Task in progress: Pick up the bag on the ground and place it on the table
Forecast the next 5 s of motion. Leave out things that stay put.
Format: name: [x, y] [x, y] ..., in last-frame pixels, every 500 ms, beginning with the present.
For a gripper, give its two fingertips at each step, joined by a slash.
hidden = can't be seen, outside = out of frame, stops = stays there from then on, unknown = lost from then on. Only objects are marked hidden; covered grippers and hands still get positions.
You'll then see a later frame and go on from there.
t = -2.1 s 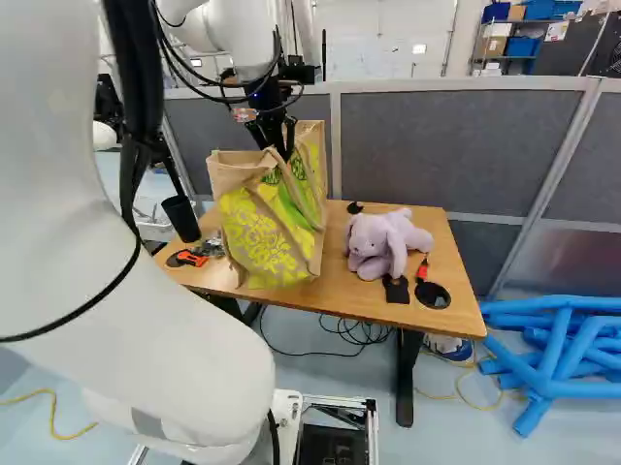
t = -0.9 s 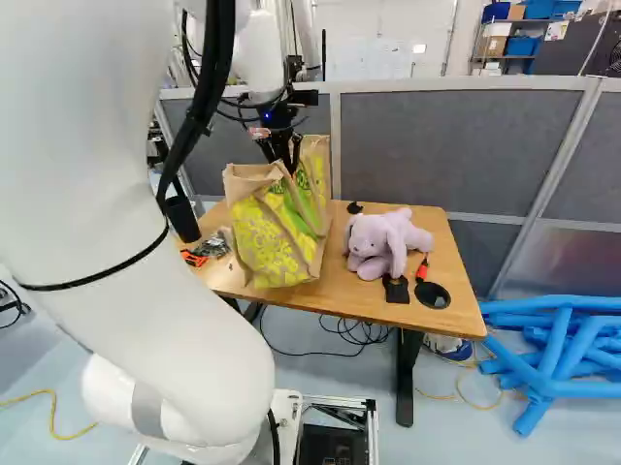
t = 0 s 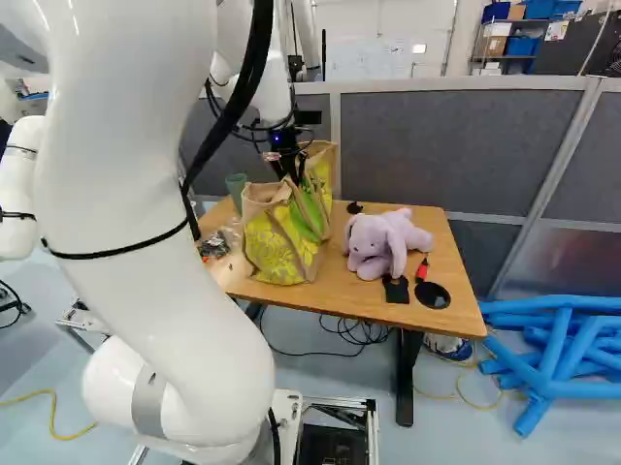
yellow-green patterned tote bag: [287, 221] [287, 221] [287, 221] [287, 221] [287, 221] [287, 221] [287, 221] [289, 217] [291, 213] [296, 207] [308, 193]
black gripper with orange fingertips: [295, 194]/[301, 193] [294, 195]/[302, 194] [272, 195]/[313, 196] [270, 190]/[317, 191] [268, 182]/[316, 182] [266, 174]/[314, 174] [264, 167]/[312, 166] [262, 164]/[311, 163] [260, 162]/[310, 160] stops

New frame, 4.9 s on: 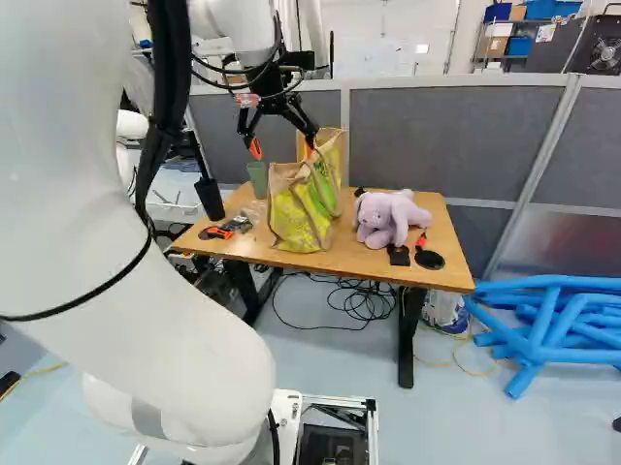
yellow-green patterned tote bag: [306, 196] [317, 183] [324, 173] [328, 165] stops
black gripper with orange fingertips: [259, 160]/[310, 158] [259, 160]/[310, 158] [259, 159]/[310, 158] [259, 159]/[310, 158] [259, 159]/[310, 158] [260, 162]/[310, 160] [262, 168]/[311, 167] [263, 174]/[312, 173] [265, 180]/[313, 181] [267, 188]/[315, 189] [268, 195]/[316, 198]

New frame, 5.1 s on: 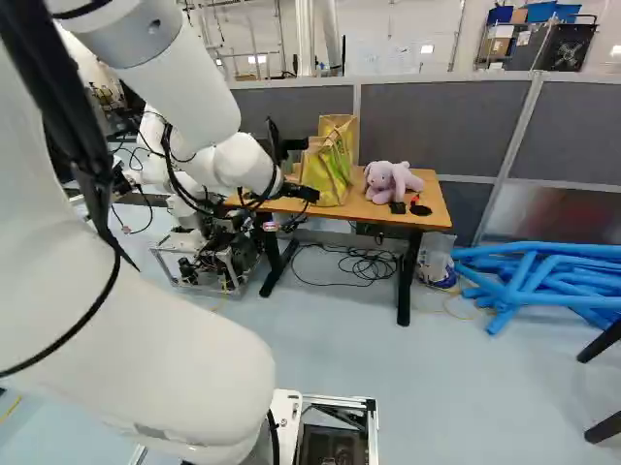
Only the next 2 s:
black gripper with orange fingertips: [269, 197]/[316, 200] [267, 206]/[315, 208] [265, 215]/[314, 217] [263, 222]/[313, 224] [261, 226]/[311, 228]

